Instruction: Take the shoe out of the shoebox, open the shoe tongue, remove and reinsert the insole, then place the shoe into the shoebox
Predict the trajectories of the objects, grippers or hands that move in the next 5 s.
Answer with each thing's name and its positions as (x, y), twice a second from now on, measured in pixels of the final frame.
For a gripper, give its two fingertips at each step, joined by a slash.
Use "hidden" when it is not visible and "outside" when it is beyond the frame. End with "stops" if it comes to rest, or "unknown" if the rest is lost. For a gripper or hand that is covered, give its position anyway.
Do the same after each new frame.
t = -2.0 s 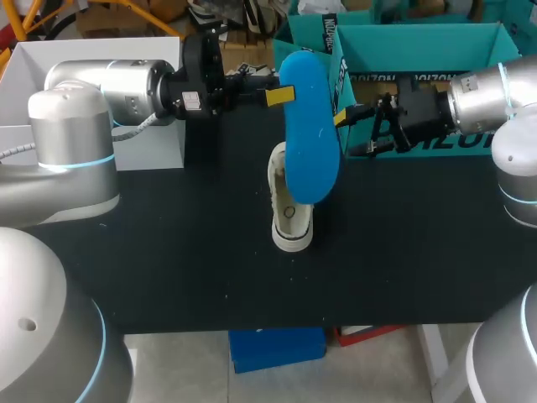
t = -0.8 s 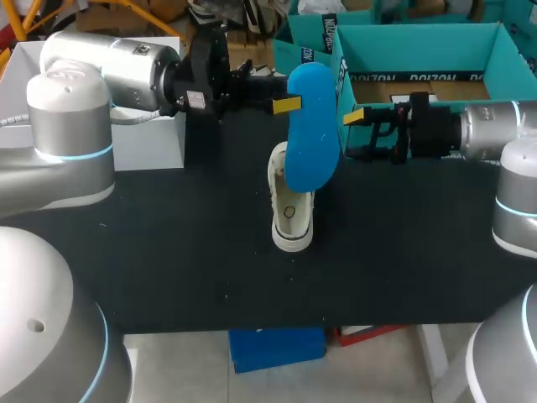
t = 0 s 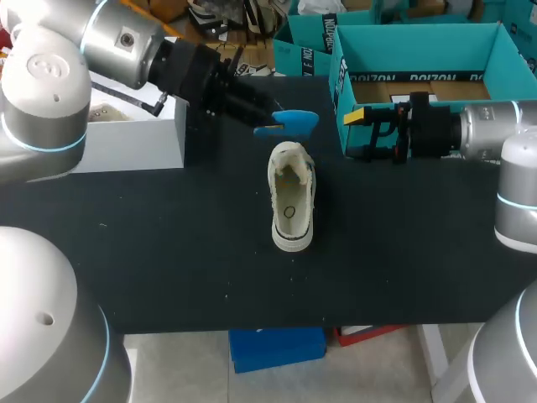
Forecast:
white and blue insole: (292, 123) (295, 121) (295, 144) (287, 166) (286, 175) (289, 185) (291, 198) (285, 191) (292, 171) (296, 166) (296, 166)
robot's left gripper: (286, 118)/(285, 121) (286, 118)/(284, 121) (293, 158)/(292, 161) (278, 190)/(277, 193) (278, 199)/(278, 202) (280, 207)/(279, 209) (284, 241)/(283, 242) (282, 226)/(281, 227) (290, 203)/(289, 205) stops
robot's right gripper: (343, 122)/(344, 150) (343, 122)/(344, 150) (343, 122)/(344, 150) (343, 122)/(344, 150) (343, 122)/(344, 150) (343, 122)/(344, 150) (343, 122)/(344, 150) (343, 122)/(344, 150) (343, 122)/(344, 150) (342, 121)/(343, 149) (336, 128)/(334, 156)

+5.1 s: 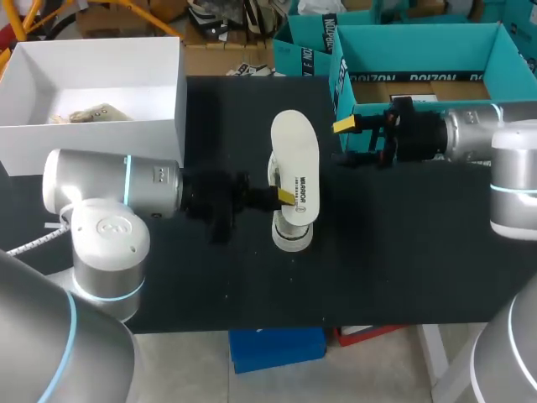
robot's left gripper: (293, 202)/(293, 203) (293, 202)/(293, 203) (294, 202)/(293, 203) (294, 202)/(293, 203) (293, 200)/(288, 207) (294, 182)/(269, 204) (301, 163)/(264, 180) (324, 157)/(278, 169) (334, 144)/(284, 153) (335, 147)/(284, 152) (335, 141)/(285, 146)
robot's right gripper: (332, 130)/(330, 157) (312, 134)/(311, 160) (297, 141)/(296, 165) (293, 151)/(293, 157) stops

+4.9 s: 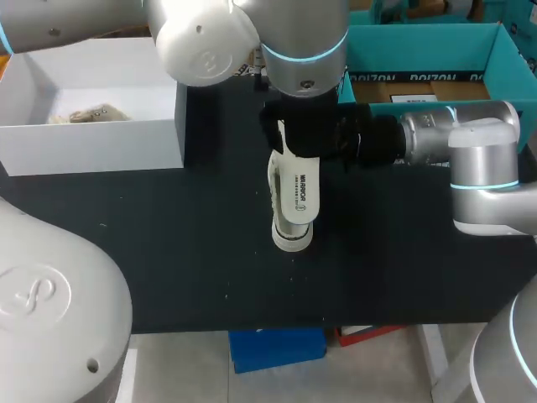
robot's left gripper: (337, 146)/(287, 150) (320, 120)/(272, 124) (317, 98)/(271, 102) (314, 86)/(269, 89) (311, 83)/(268, 87) (316, 92)/(272, 96) (323, 109)/(276, 114) (332, 136)/(283, 141) (334, 165)/(283, 170) (333, 180)/(281, 184) (329, 164)/(280, 177)

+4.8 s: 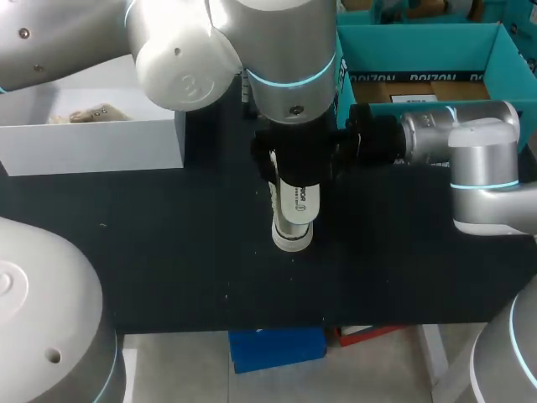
robot's left gripper: (333, 174)/(282, 181) (315, 151)/(269, 169) (295, 154)/(254, 177) (280, 149)/(248, 176) (273, 142)/(253, 173) (268, 141)/(258, 173) (268, 145)/(261, 176) (268, 141)/(265, 171) (284, 139)/(280, 165) (292, 146)/(290, 154) (292, 151)/(292, 153)

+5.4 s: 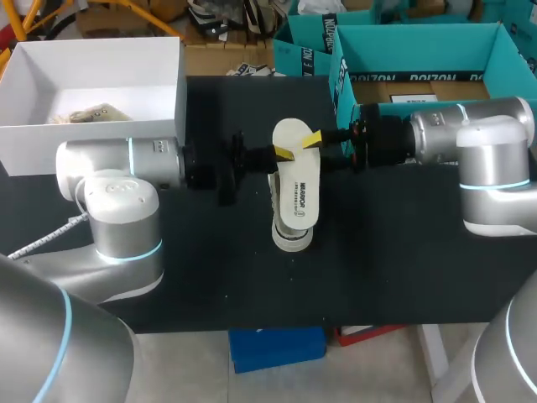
white and blue insole: (297, 173) (290, 192) (283, 209) (280, 216) (277, 223) (276, 228) (279, 227) (282, 225) (285, 220) stops
robot's left gripper: (292, 158)/(292, 159) (288, 177)/(288, 179) (280, 193)/(279, 195) (280, 201)/(279, 203) (280, 205)/(279, 207) (275, 215)/(273, 217) (278, 217)/(276, 219) (284, 212)/(282, 214) (288, 207)/(286, 209) (289, 201)/(287, 203) (299, 191)/(286, 202)
robot's right gripper: (301, 146)/(303, 163) (330, 148)/(335, 175) (354, 163)/(363, 191) (379, 172)/(393, 201) (394, 180)/(411, 210) (403, 184)/(419, 216) stops

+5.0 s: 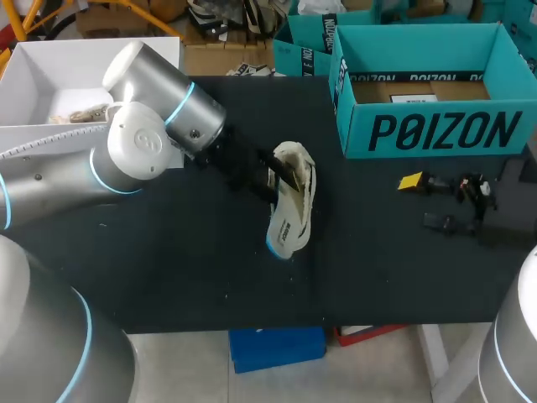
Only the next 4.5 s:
white and blue insole: (286, 217) (291, 214) (293, 210) (293, 203) (291, 210) stops
robot's left gripper: (299, 191)/(286, 202) (295, 202)/(285, 211) (291, 205)/(289, 207) (288, 201)/(286, 202) (296, 192)/(287, 201) (312, 187)/(284, 214) (299, 206)/(282, 218) (293, 208)/(283, 212) (286, 212)/(282, 214) (289, 209)/(288, 210)

